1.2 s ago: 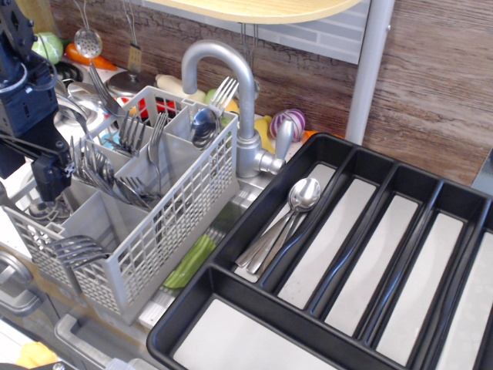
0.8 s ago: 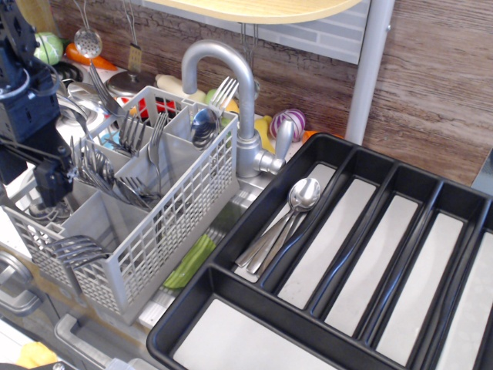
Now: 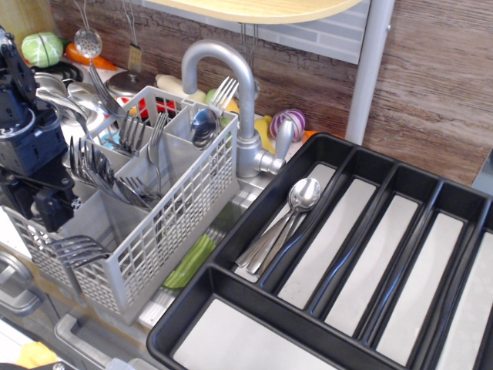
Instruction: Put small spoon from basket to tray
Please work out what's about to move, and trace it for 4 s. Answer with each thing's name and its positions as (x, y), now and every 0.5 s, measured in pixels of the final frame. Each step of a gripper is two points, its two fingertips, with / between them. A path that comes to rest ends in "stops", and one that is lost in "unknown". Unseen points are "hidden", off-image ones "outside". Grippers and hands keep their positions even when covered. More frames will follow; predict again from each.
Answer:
small metal spoon: (45, 234) (39, 240) (23, 210) (25, 170) (77, 164) (141, 167) (195, 178) (230, 199) (247, 214)
black robot gripper: (52, 230)/(28, 218) (44, 222)/(36, 218) (42, 173)/(34, 172) (51, 119)/(43, 119) (106, 110)/(98, 111) (172, 111)/(164, 113) (222, 123)/(213, 126) (243, 152)/(236, 155) (253, 173)/(246, 177)

